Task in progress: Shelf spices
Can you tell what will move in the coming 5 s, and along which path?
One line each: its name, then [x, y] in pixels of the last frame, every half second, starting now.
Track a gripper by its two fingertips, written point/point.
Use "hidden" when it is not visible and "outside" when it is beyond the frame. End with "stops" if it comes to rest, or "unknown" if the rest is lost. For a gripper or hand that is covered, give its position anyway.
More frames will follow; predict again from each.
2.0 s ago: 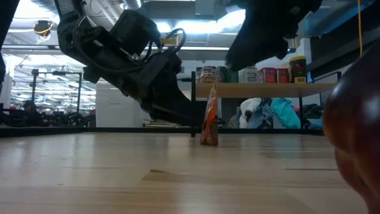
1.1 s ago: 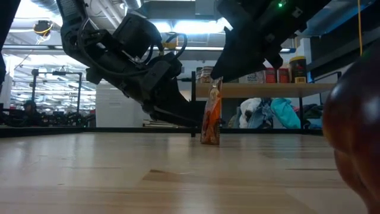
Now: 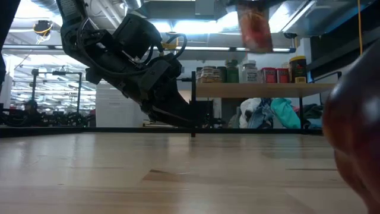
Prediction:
orange taco mix pouch: [254, 27] [250, 53] [242, 64] [240, 69] [263, 68] [282, 67] [298, 68] [309, 67] [319, 67] stops
robot's right gripper: [258, 11]/[258, 11] [254, 36]/[254, 36] [245, 49]/[245, 49] [245, 58]/[245, 58] [267, 51]/[267, 51] [281, 52]/[281, 52] [301, 51]/[301, 51] [316, 52]/[316, 52] [322, 48]/[322, 48] [322, 50]/[322, 50] [320, 52]/[321, 52]

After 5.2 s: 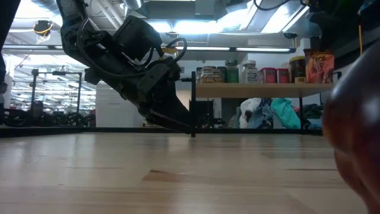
dark red apple: [367, 126] [367, 126] [367, 126] [367, 126] [367, 126] [367, 126] [367, 126] [367, 126] [318, 126] [236, 125] [154, 125]
robot's left gripper: [192, 132]/[195, 125] [192, 132]/[195, 125] [191, 132]/[196, 125] [191, 132]/[195, 125] [189, 126]/[192, 119] [181, 103]/[175, 90] [158, 61]/[134, 17] outside [104, 6]/outside [105, 11]/outside [89, 50]/outside
robot's right gripper: [320, 52]/[321, 52] [320, 52]/[321, 52] [316, 48]/[322, 48] [309, 23]/[315, 26] [277, 10]/[277, 21] outside outside outside outside outside [272, 72]/[262, 70]

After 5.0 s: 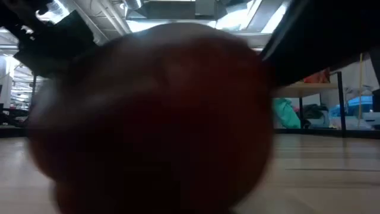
dark red apple: [154, 125] [135, 119] [131, 113] [111, 116] [92, 115] [75, 105] [69, 98] [68, 101] [75, 112] [118, 125] [119, 124]
robot's left gripper: [89, 50]/outside [33, 124]/outside [49, 155]/outside [66, 85]/outside [63, 143]/outside [58, 162]/outside [41, 177]/outside [6, 195]/outside outside outside outside
robot's right gripper: [272, 72]/[262, 70] outside/[229, 15] [119, 83]/[206, 105] [119, 127]/[197, 114] [35, 46]/[157, 80] [20, 47]/[130, 74] [18, 53]/[111, 78] [39, 69]/[121, 85] [45, 74]/[124, 88] [61, 107]/[132, 106] [68, 14]/[136, 46]

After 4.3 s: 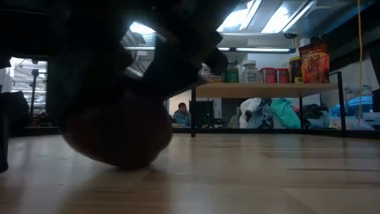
dark red apple: [118, 125] [119, 124] [120, 123] [128, 122] [140, 118] [141, 121] [145, 83] [139, 86] [114, 95] [129, 99] [153, 101]
robot's left gripper: outside outside outside [84, 163]/[50, 142] [98, 154]/[67, 133] [93, 100]/[54, 44] [88, 100]/[44, 44] [71, 102]/[9, 40] outside outside outside
robot's right gripper: [57, 119]/[132, 115] [65, 45]/[134, 66] [185, 47]/[211, 53] [150, 112]/[170, 93] [116, 195]/[148, 148] [88, 190]/[134, 144] [92, 117]/[136, 100] [77, 113]/[130, 102] [72, 117]/[120, 109] [97, 115]/[127, 113] [144, 129]/[167, 122]

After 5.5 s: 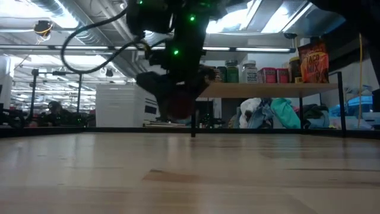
dark red apple: [180, 104] [193, 117] [197, 120] [197, 121] [196, 122] stops
robot's left gripper: outside outside outside outside outside outside outside outside outside [48, 42]/[8, 9] [94, 51]/[79, 40]
robot's right gripper: [162, 118]/[184, 110] [178, 122]/[200, 119] [181, 128]/[202, 126] [179, 124]/[200, 123] [177, 125]/[202, 123] [178, 124]/[202, 121] [171, 109]/[195, 107] [170, 73]/[193, 68] outside [250, 4]/[252, 38] outside/[231, 32]

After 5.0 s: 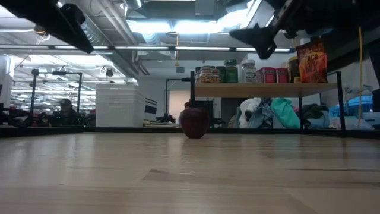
robot's left gripper: [93, 51]/[77, 40] [88, 49]/[79, 42] [96, 44]/[91, 40] [105, 46]/[104, 46] [99, 58]/[99, 58] stops
robot's right gripper: outside/[230, 35] outside/[265, 28] [292, 29]/[271, 56] [300, 35]/[276, 59] [302, 52]/[279, 76] [295, 54]/[280, 73] [301, 45]/[290, 66] stops

